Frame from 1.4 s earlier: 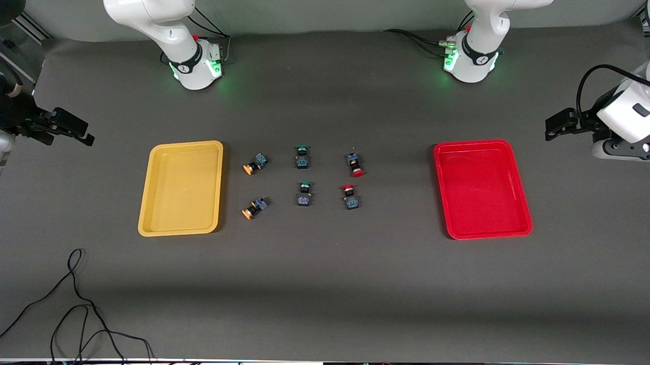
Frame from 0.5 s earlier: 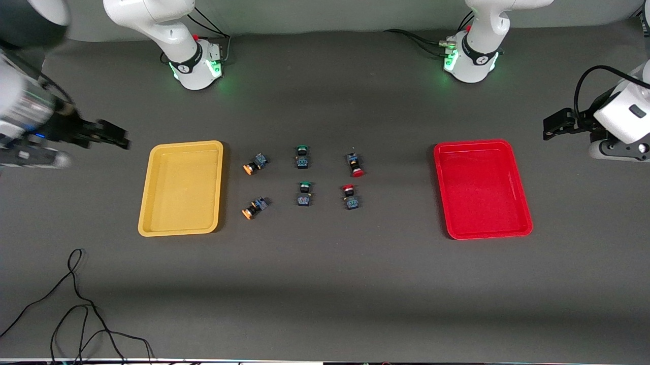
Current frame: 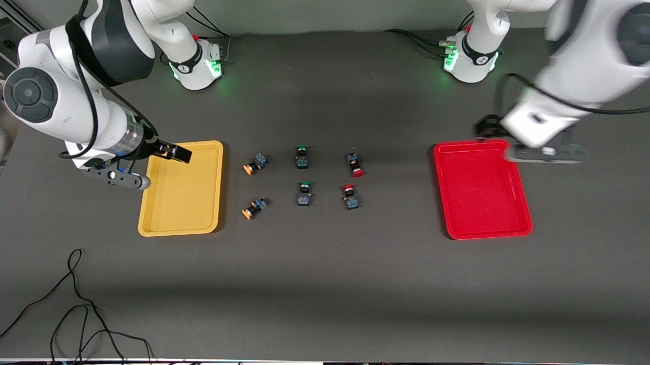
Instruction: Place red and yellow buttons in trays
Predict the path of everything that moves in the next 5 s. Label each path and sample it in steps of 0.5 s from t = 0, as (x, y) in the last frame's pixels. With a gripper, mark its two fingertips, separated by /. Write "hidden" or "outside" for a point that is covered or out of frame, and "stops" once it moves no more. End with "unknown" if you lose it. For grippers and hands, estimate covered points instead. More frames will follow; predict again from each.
yellow push button: (255, 163) (255, 163) (255, 163) (255, 163) (255, 163) (255, 163) (253, 162) (221, 165) (173, 168) (178, 172) (180, 173)
red push button: (354, 164) hidden hidden hidden hidden hidden (427, 164) (442, 173) (466, 186) stops
robot's left gripper: (483, 140)/(523, 141) (378, 129)/(415, 126) (345, 155)/(375, 153) (346, 176)/(372, 173) (346, 173)/(370, 169) (352, 172)/(361, 170) (396, 175)/(406, 173) (470, 184)/(480, 185) (462, 193)/(472, 194) (470, 190)/(500, 192) (409, 187)/(440, 186)
robot's right gripper: (155, 151)/(188, 159) (178, 154)/(207, 168) (197, 152)/(221, 169) (225, 157)/(245, 175) (248, 159)/(266, 176) (249, 163)/(262, 175) (253, 168)/(260, 174) (193, 162)/(200, 168) (168, 173)/(175, 178) (172, 174)/(180, 179) (168, 176)/(188, 190)

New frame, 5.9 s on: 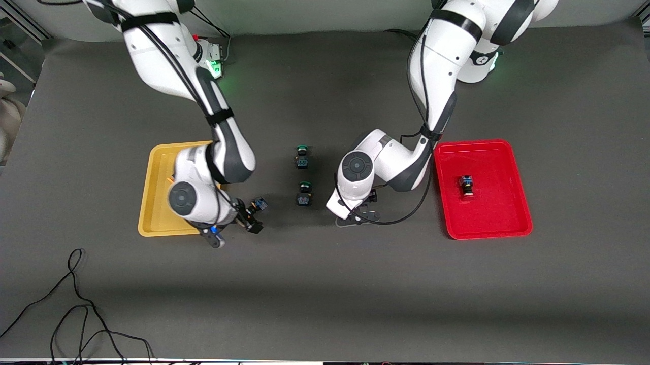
yellow push button: (254, 208) (254, 208) (247, 207) (211, 204) (183, 204) stops
robot's left gripper: (339, 208)/(365, 204) (339, 199)/(357, 195) (348, 200)/(359, 197) (403, 197)/(416, 194) (498, 192)/(512, 191) (495, 200)/(507, 200) (510, 191)/(542, 192) (538, 153)/(578, 154) (545, 130)/(589, 133) (545, 140)/(589, 142) (546, 139)/(590, 141)
robot's right gripper: (241, 206)/(259, 224) (249, 205)/(265, 223) (252, 199)/(265, 213) (233, 195)/(239, 202) (180, 198)/(188, 203) (179, 201)/(186, 205) (166, 193)/(187, 206) (116, 153)/(146, 161) (76, 100)/(111, 102) (68, 93)/(106, 93) (75, 115)/(114, 114)

